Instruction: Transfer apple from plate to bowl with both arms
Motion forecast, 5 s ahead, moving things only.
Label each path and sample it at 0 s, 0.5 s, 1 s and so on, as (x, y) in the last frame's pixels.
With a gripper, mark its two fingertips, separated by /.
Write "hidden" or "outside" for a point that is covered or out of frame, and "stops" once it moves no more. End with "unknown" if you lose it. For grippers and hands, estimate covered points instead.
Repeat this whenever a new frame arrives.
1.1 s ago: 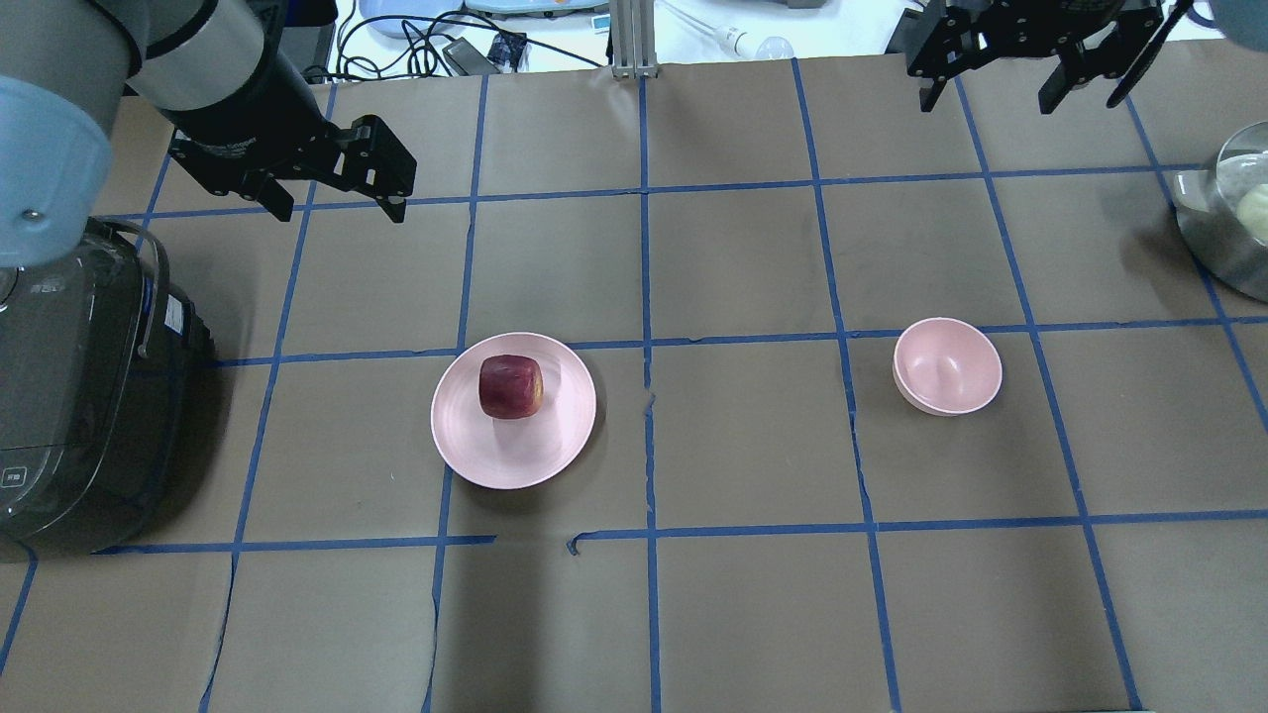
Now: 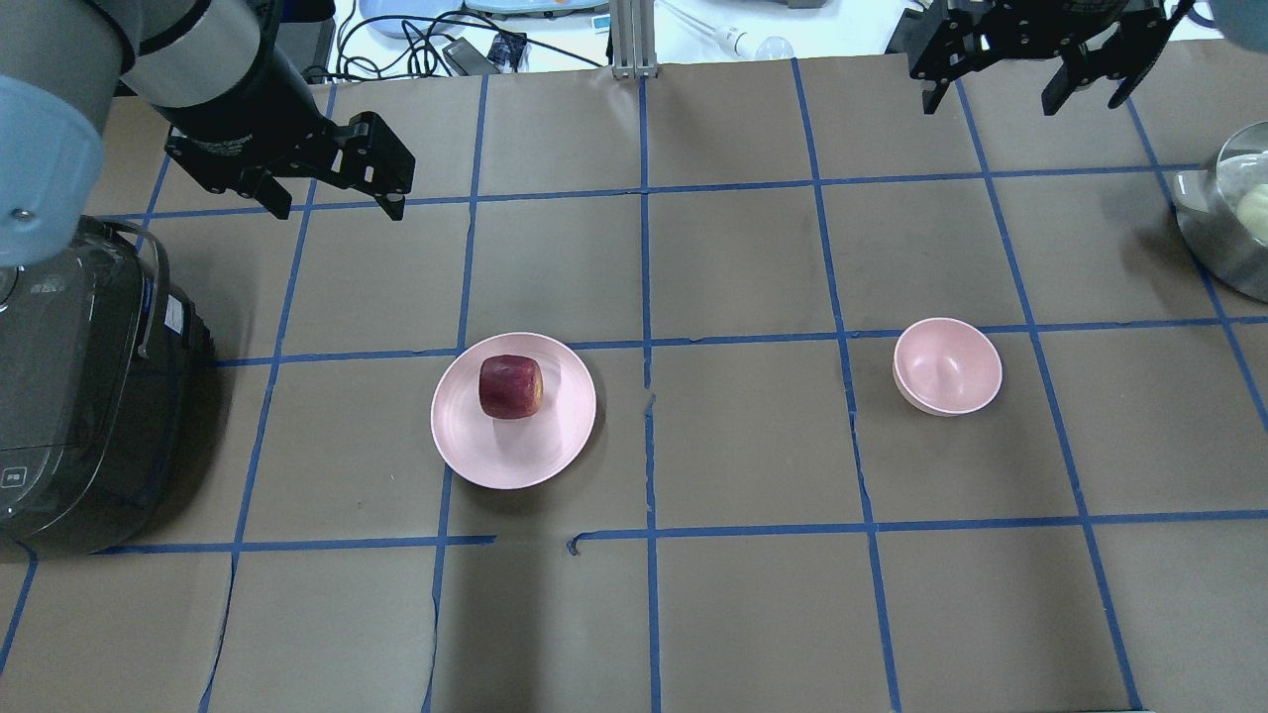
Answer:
robot's left gripper: (292, 211)/(396, 211) (298, 218)/(401, 217) (307, 222)/(409, 220) (314, 227)/(414, 222) (316, 230)/(416, 224) (317, 232)/(417, 226) (350, 248)/(447, 243) (438, 331)/(518, 327) (470, 375)/(543, 370) (480, 386)/(549, 382) (493, 386)/(544, 383)
robot's right gripper: (932, 104)/(1042, 106) (930, 110)/(1040, 113) (929, 115)/(1038, 118) (931, 116)/(1040, 119) (931, 116)/(1040, 119) (931, 119)/(1039, 122) (942, 142)/(1050, 142) (1018, 255)/(1109, 256) (988, 357)/(1063, 359) (962, 369)/(1015, 371) (983, 366)/(986, 366)

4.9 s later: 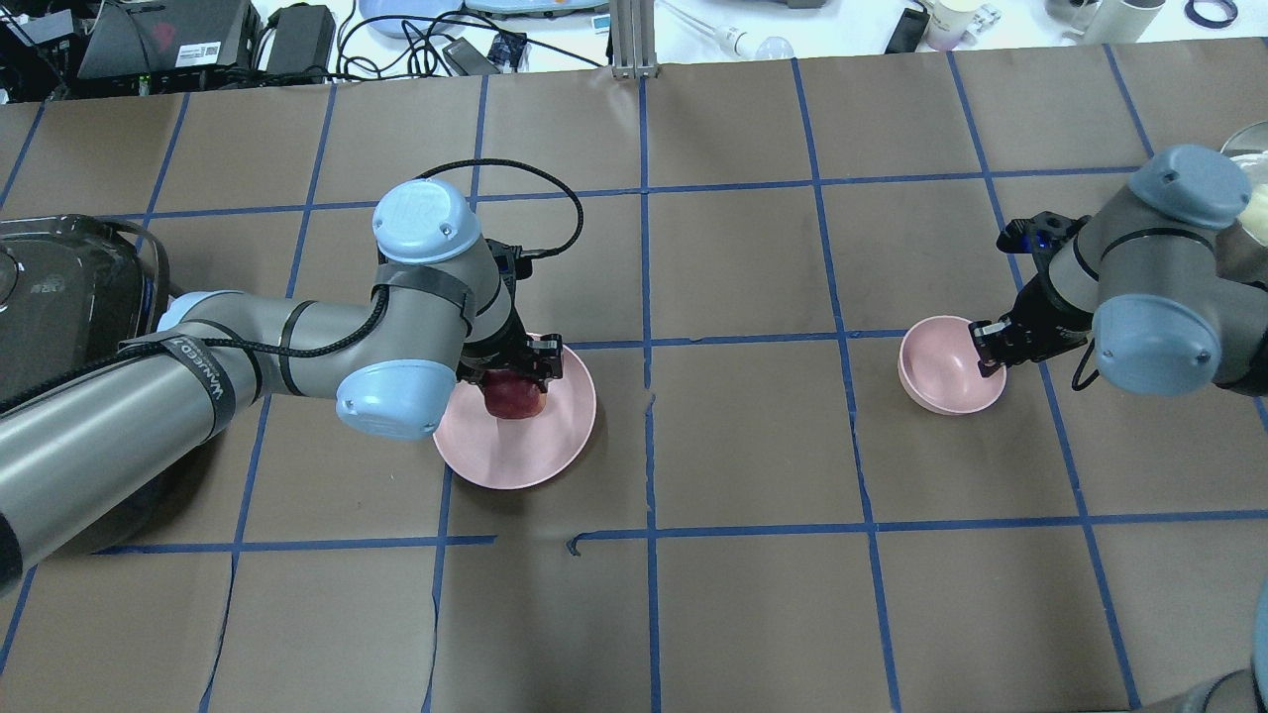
dark red apple: (513, 388) (521, 377) (535, 357) (541, 358) (581, 348) (680, 349) (738, 366) (750, 373) stops
small pink bowl: (953, 364) (894, 351) (772, 357) (752, 373) stops
robot's left gripper: (492, 389)/(542, 386) (498, 377)/(551, 373) (512, 356)/(566, 353) (518, 358)/(572, 354) (549, 354)/(602, 344) (649, 349)/(703, 330) (714, 369)/(768, 351) (725, 373)/(777, 357) (714, 372)/(783, 352) (660, 325)/(736, 307) (493, 258)/(577, 246)
robot's right gripper: (978, 368)/(993, 368) (935, 355)/(938, 355) (812, 362)/(816, 363) (791, 373)/(797, 373) (814, 281)/(881, 283) (866, 174)/(964, 171) (888, 134)/(997, 131) (897, 165)/(1011, 163) (891, 176)/(1004, 175) stops

